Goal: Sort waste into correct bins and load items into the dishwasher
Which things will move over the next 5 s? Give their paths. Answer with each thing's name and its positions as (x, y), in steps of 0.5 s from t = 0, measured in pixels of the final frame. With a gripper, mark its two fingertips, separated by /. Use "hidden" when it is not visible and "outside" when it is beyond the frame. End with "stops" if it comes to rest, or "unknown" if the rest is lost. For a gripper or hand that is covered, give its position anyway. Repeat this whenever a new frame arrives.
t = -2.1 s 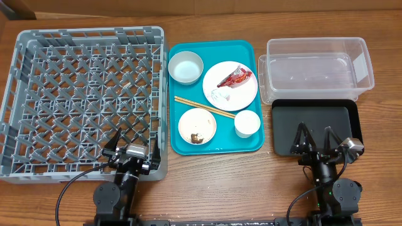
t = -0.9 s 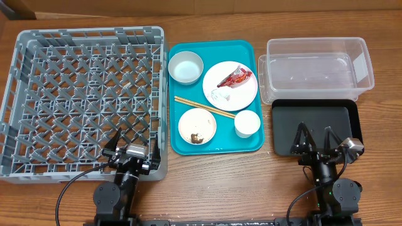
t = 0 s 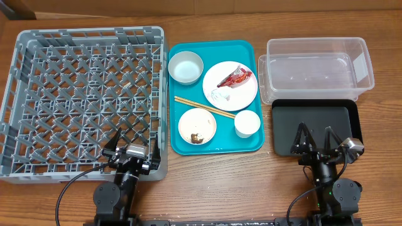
red wrapper: (236, 77) (236, 77) (236, 77) (236, 77) hidden hidden hidden hidden hidden hidden (318, 66)
crumpled white napkin: (220, 95) (220, 95) (220, 95) (220, 95) (220, 95) (220, 95) (221, 96) (223, 97) (231, 89) (264, 41) (286, 73)
robot's left gripper: (121, 129)/(155, 137) (120, 130)/(154, 136) (105, 129)/(141, 130) (97, 93)/(138, 93) (113, 60)/(150, 59) (117, 68)/(151, 66) (95, 65)/(134, 62) stops
robot's right gripper: (301, 124)/(327, 129) (290, 128)/(317, 128) (294, 126)/(328, 120) (294, 92)/(329, 88) (264, 61)/(296, 61) (217, 67)/(246, 70) (215, 76)/(239, 85) (221, 90)/(231, 94) (235, 81)/(235, 81) (285, 39)/(285, 39) (293, 58)/(315, 77)

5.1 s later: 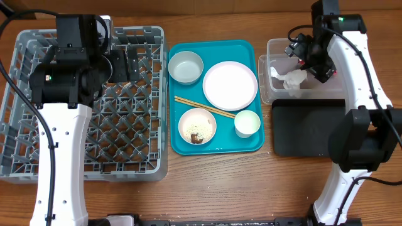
robot's right gripper: (291, 59)/(315, 77) (257, 58)/(286, 68) (237, 93)/(263, 97) (225, 94)/(250, 96) (188, 108)/(209, 108) (187, 106)/(208, 110) (187, 107)/(205, 111) (176, 116)/(192, 119) (177, 119)/(192, 122) (178, 123)/(194, 125) (179, 124)/(194, 126)

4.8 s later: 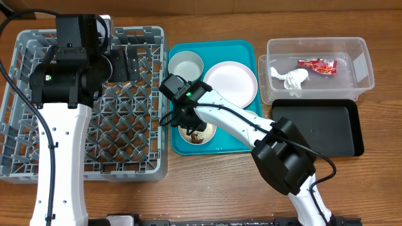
small pink bowl: (197, 126) (198, 126) (199, 126) (201, 127) (205, 129) (209, 129) (213, 122) (243, 98) (287, 104) (294, 114) (300, 119)
white rice: (198, 128) (199, 128) (200, 129) (202, 130) (206, 132) (210, 131) (213, 125) (243, 103) (287, 109) (298, 118) (308, 126)
brown food scrap: (197, 138) (197, 138) (198, 139) (200, 140) (203, 142) (209, 141) (215, 134) (241, 112) (286, 117) (297, 124) (306, 130)
robot's right gripper: (179, 123)/(194, 126) (180, 124)/(194, 126) (178, 128)/(190, 129) (183, 129)/(189, 130) (188, 130)/(188, 131) (195, 135)/(196, 135) (193, 124)/(193, 124) (217, 96)/(217, 96) (274, 98)/(274, 98) (278, 107)/(278, 107) (298, 113)/(298, 113)

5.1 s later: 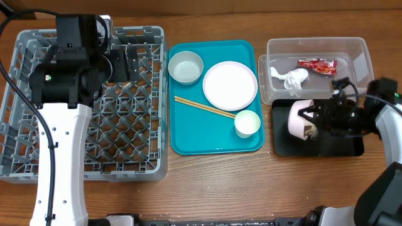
small pink bowl: (301, 119) (305, 114) (313, 107) (313, 104) (306, 100) (264, 89) (208, 119) (206, 124) (202, 125) (197, 126) (197, 126)
white rice: (310, 127) (311, 136) stops
brown food scrap: (308, 131) hidden (324, 141) stops
robot's left gripper: (95, 64)/(133, 61) (95, 64)/(133, 61) (95, 64)/(133, 61) (95, 64)/(133, 61) (95, 64)/(133, 61) (95, 64)/(133, 61) (95, 64)/(133, 61) (95, 64)/(133, 61) (95, 64)/(133, 61) (95, 63)/(133, 60) (122, 71)/(156, 67)
robot's right gripper: (299, 114)/(299, 114) (310, 108)/(310, 108) (320, 101)/(320, 101) (322, 98)/(322, 98) (320, 97)/(320, 97) (252, 85)/(252, 85) (191, 123)/(191, 123) (191, 124)/(195, 124) (192, 119)/(199, 119) (236, 99)/(248, 102) (243, 88)/(264, 93)

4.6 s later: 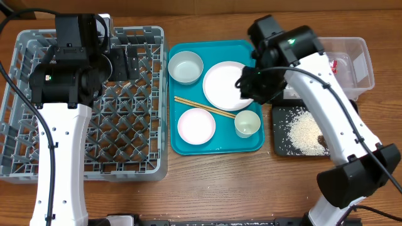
white cup: (247, 124) (247, 124) (247, 124) (246, 123) (246, 123) (247, 122) (245, 114) (236, 80) (217, 64) (199, 63) (203, 58)
robot's left gripper: (96, 63)/(134, 60) (132, 72)/(165, 69) (200, 94)/(225, 94) (223, 112)/(240, 114) (221, 114)/(237, 116) (190, 80)/(211, 78) (176, 78)/(198, 73) (186, 78)/(206, 68) (195, 58)/(196, 48) (209, 61)/(209, 53) (212, 61)/(211, 53)
robot's right gripper: (243, 98)/(255, 101) (245, 85)/(266, 91) (278, 74)/(298, 83) (278, 74)/(299, 84) (278, 75)/(299, 85) (253, 112)/(271, 118) (257, 134)/(257, 134) (247, 80)/(248, 81) (213, 69)/(213, 69) (208, 65)/(208, 65) (220, 52)/(220, 52)

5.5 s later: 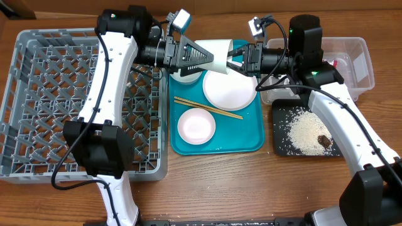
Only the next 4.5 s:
white cup: (211, 56) (211, 58) (210, 60) (199, 61) (164, 56) (139, 92) (136, 125) (142, 139) stops
robot's left gripper: (211, 64)/(213, 56) (211, 64)/(213, 56) (211, 63)/(212, 57) (195, 65)/(199, 59) (147, 57)/(166, 53) (110, 101)/(134, 94) (124, 137)/(144, 130) (125, 144)/(151, 135) (121, 117)/(153, 106) (174, 95)/(204, 102)
robot's right gripper: (220, 60)/(220, 60) (217, 63)/(217, 63) (215, 64)/(217, 66) (222, 61)/(230, 70) (230, 78)/(247, 89) (234, 82)/(254, 93) (237, 85)/(258, 95) (237, 85)/(258, 95) (238, 87)/(259, 98) (265, 85)/(293, 95)

